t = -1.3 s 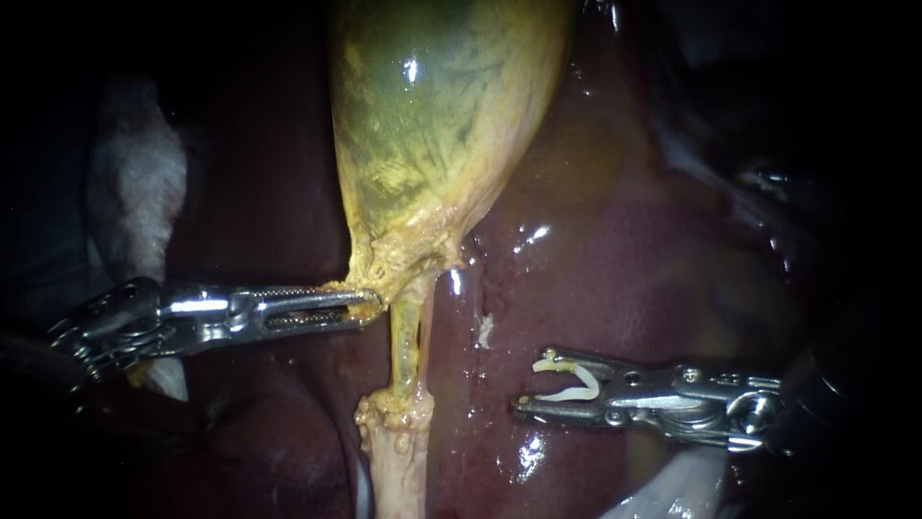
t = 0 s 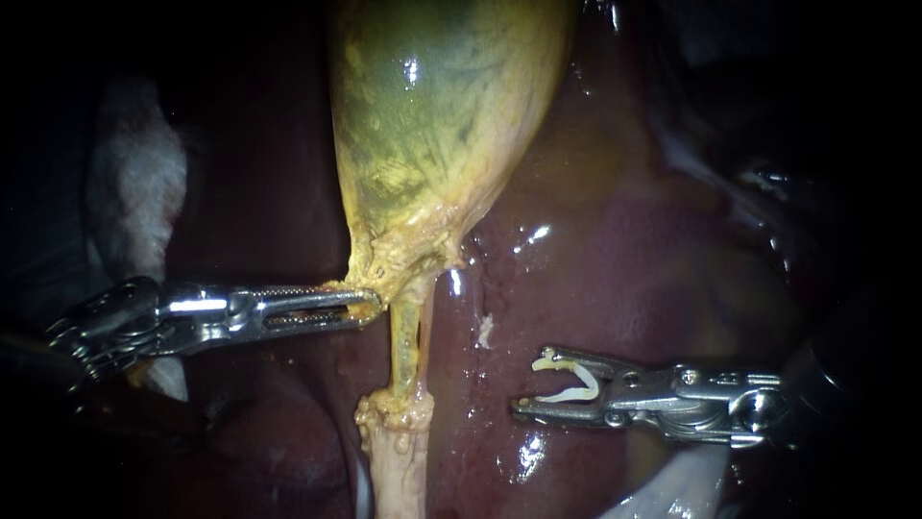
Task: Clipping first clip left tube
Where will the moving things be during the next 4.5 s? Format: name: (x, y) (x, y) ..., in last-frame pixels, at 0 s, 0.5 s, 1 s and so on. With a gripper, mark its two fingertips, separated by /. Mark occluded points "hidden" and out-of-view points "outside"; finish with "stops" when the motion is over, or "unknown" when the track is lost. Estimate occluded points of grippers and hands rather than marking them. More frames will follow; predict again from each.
yellow-green gallbladder: (438, 127) (431, 124) stops
yellow cystic duct: (403, 345) (395, 346) (386, 346) (381, 345) (379, 345) (379, 345) (379, 345) (384, 345) stops
white surgical clip: (569, 381) (565, 383) (553, 376) (490, 371) (418, 388) (413, 371) (418, 363) (413, 369) (408, 374) (403, 376)
left gripper: (379, 297)/(376, 311) (363, 287)/(360, 303) (346, 283)/(343, 298) (336, 278)/(333, 294) (334, 277)/(331, 293) (334, 277)/(331, 293) (337, 280)/(334, 296) stops
right gripper: (542, 355)/(513, 405) (536, 356)/(506, 409) (527, 347)/(491, 398) (466, 344)/(424, 389) (399, 363)/(353, 404) (398, 347)/(354, 388) (402, 340)/(360, 382) (400, 351)/(353, 380) (398, 360)/(346, 379) (393, 362)/(341, 381)

